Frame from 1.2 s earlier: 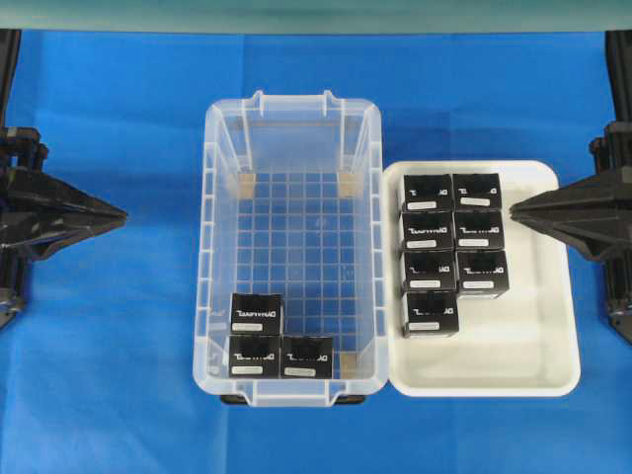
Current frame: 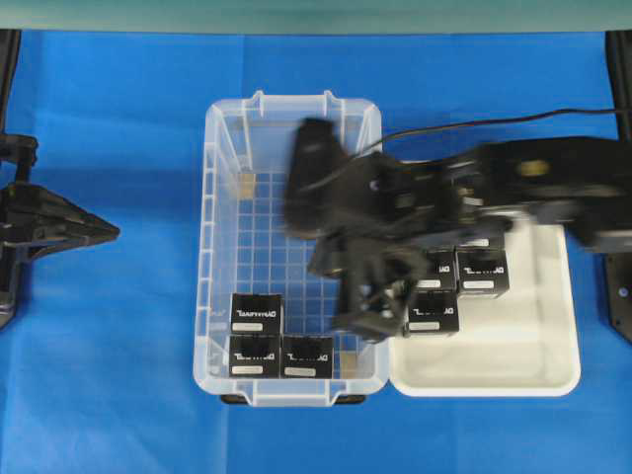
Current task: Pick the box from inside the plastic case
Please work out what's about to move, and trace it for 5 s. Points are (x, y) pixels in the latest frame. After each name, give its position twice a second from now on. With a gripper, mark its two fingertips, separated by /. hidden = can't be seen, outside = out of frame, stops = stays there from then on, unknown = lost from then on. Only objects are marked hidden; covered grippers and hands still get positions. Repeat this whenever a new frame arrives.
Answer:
black Dynamixel box: (257, 313) (257, 313) (257, 313) (257, 313) (257, 310) (259, 292) (259, 280) (308, 259) (389, 226) (461, 216) (497, 291)
black box with barcode label: (254, 356) (254, 356) (254, 356) (254, 356) (254, 354) (256, 345) stops
robot's left gripper: (105, 221)/(105, 221) (103, 223)/(103, 223) (102, 217)/(102, 217) (100, 214)/(100, 214) (95, 204)/(95, 204) (95, 204)/(95, 204) (95, 205)/(95, 205) (92, 203)/(92, 203) (85, 201)/(85, 201) stops
robot's right gripper: (313, 273)/(313, 273) (286, 283)/(286, 279) (263, 309)/(264, 259) (258, 326)/(261, 260) (252, 345)/(250, 279) (251, 327)/(250, 263) (252, 315)/(252, 262) (245, 268)/(249, 229) (306, 176)/(312, 127) (473, 251)/(471, 199) (509, 339)/(504, 295)

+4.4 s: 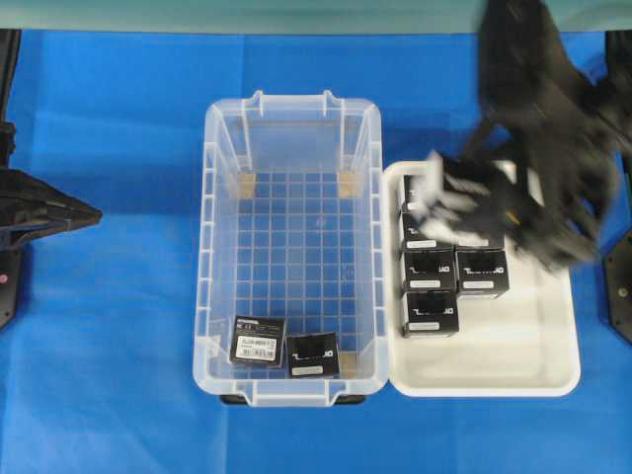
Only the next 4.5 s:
black Dynamixel box: (454, 200) (490, 276) (503, 324) (484, 325) (481, 320) stops
robot's right gripper: (450, 224)/(450, 172) (506, 327)/(502, 282) (500, 351)/(496, 310) (475, 350)/(472, 311) (474, 342)/(473, 303) (473, 348)/(472, 287) (464, 344)/(461, 279) (506, 305)/(495, 228) (564, 277)/(549, 195) (567, 276)/(552, 195)

